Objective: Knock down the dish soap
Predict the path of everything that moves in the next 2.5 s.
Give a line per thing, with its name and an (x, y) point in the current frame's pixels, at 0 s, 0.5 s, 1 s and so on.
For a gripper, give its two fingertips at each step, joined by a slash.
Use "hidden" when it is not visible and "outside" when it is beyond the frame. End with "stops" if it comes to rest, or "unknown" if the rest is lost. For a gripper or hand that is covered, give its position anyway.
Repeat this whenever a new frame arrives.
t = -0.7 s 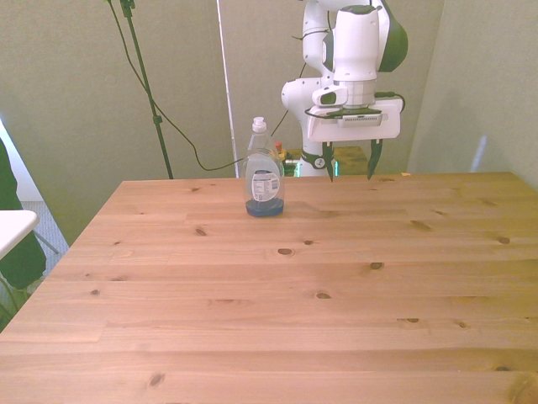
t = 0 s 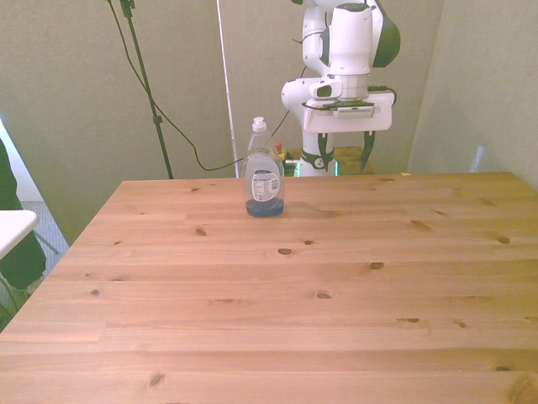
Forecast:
clear dish soap bottle with blue liquid: (264, 174) (264, 174) (264, 174) (264, 181) (263, 188) (263, 193)
robot gripper: (327, 172)/(362, 170) (308, 162)/(345, 162) (252, 144)/(282, 147) (253, 154)/(274, 156) (254, 163)/(265, 165) (255, 169)/(260, 170)

